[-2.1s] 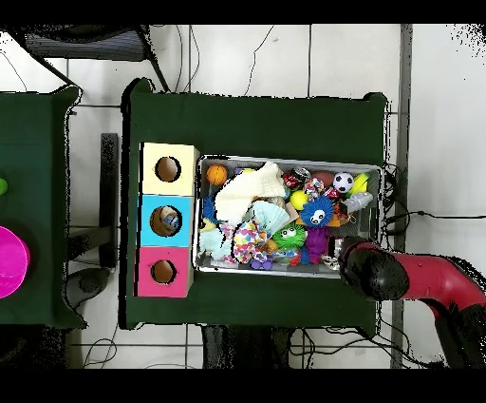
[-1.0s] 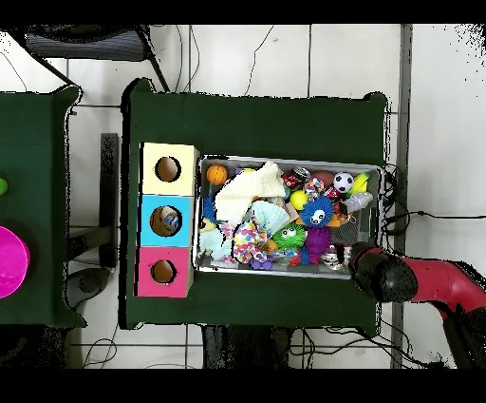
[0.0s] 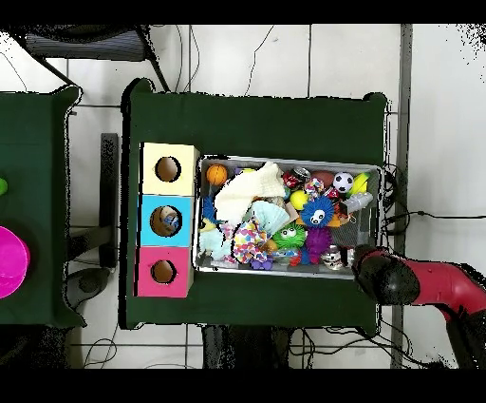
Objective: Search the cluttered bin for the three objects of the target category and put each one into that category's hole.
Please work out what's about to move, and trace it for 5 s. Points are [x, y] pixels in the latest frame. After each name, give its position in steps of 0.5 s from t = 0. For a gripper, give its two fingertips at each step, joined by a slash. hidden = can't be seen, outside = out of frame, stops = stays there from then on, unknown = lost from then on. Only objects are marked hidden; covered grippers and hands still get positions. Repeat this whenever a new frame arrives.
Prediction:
crushed clear plastic bottle: hidden hidden hidden [353, 257] [353, 257] [352, 256] [351, 255] [351, 254] [352, 255] [351, 253] [344, 239]
gripper: [345, 246]/[359, 245] [346, 245]/[360, 245] [343, 250]/[357, 249] [347, 251]/[361, 251] [349, 254]/[363, 253] [346, 259]/[360, 258] [343, 259]/[356, 258] [346, 258]/[353, 257] [347, 258]/[355, 257] [351, 266]/[359, 265] [362, 268]/[362, 268]

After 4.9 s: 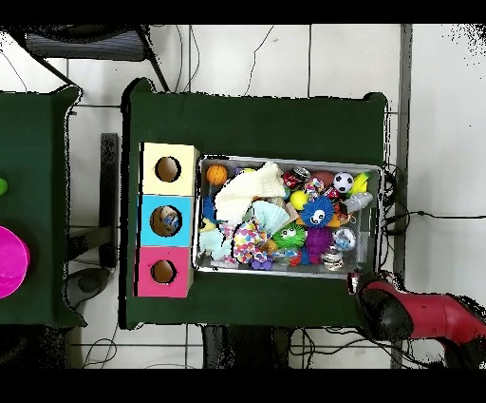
gripper: [362, 268]/[362, 268] [352, 261]/[352, 261] [327, 256]/[341, 255] [333, 256]/[348, 255] [359, 251]/[375, 254] [366, 251]/[380, 256] [358, 244]/[370, 251] [345, 238]/[357, 245] [336, 241]/[347, 248] [337, 243]/[347, 251] [340, 243]/[351, 251]

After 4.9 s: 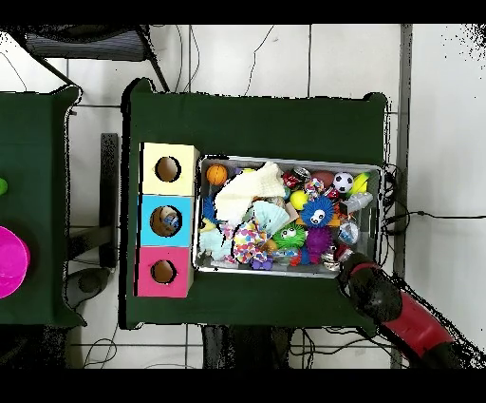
gripper: [339, 243]/[350, 251] [344, 242]/[355, 249] [352, 238]/[365, 246] [356, 241]/[367, 248] [353, 239]/[363, 247] [351, 230]/[360, 239] [348, 226]/[357, 235] [342, 227]/[350, 236] [341, 227]/[350, 236] [344, 226]/[354, 235] [347, 224]/[358, 233]

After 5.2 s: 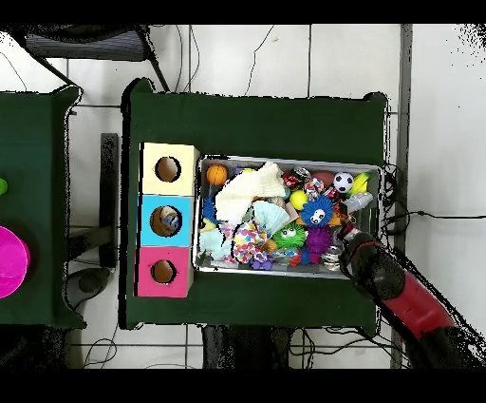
gripper: [347, 224]/[358, 233] [349, 225]/[359, 234] [353, 226]/[363, 235] [358, 225]/[368, 234] [362, 218]/[371, 227] [351, 210]/[361, 220] [336, 207]/[347, 216] [326, 222]/[337, 231] [338, 231]/[350, 240] [348, 233]/[360, 242] [341, 239]/[353, 248]

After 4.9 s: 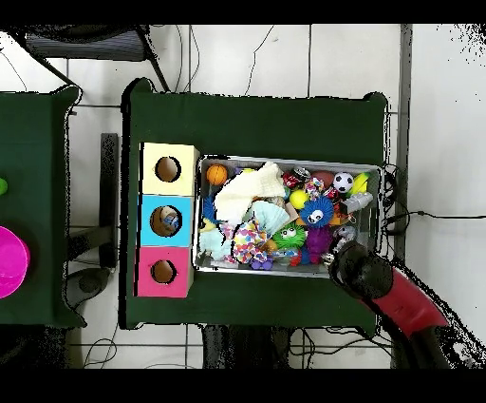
crushed clear plastic bottle: [345, 235] [345, 235] [347, 234] [350, 235] [352, 235] [352, 234] [352, 233] [355, 232] [357, 232] [358, 234] [364, 238]
gripper: [339, 241]/[350, 250] [336, 241]/[347, 249] [338, 236]/[350, 244] [342, 232]/[354, 240] [345, 234]/[357, 242] [343, 238]/[355, 245] [342, 237]/[354, 244] [349, 235]/[352, 237] [351, 236]/[352, 236] [353, 238]/[354, 238] [357, 241]/[358, 242]

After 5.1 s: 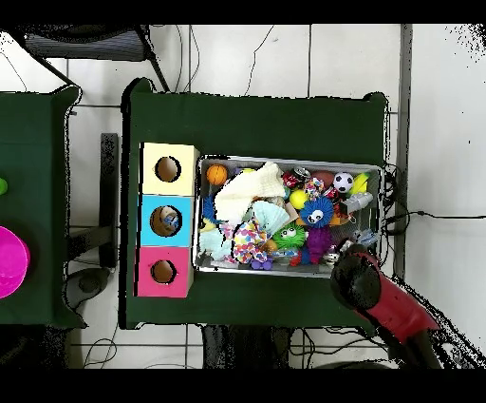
crushed clear plastic bottle: [365, 239] [368, 240] [356, 235] [334, 224] [304, 213] [261, 212] [231, 220] [212, 219] [193, 212] [191, 204] [196, 206]
gripper: [358, 241]/[359, 242] [361, 242]/[362, 243] [346, 238]/[347, 239] [323, 227]/[324, 227] [292, 211]/[293, 212] [250, 210]/[251, 210] [218, 218]/[219, 219] [206, 218]/[208, 219] [186, 211]/[187, 212] [189, 203]/[190, 203] [194, 204]/[195, 205]

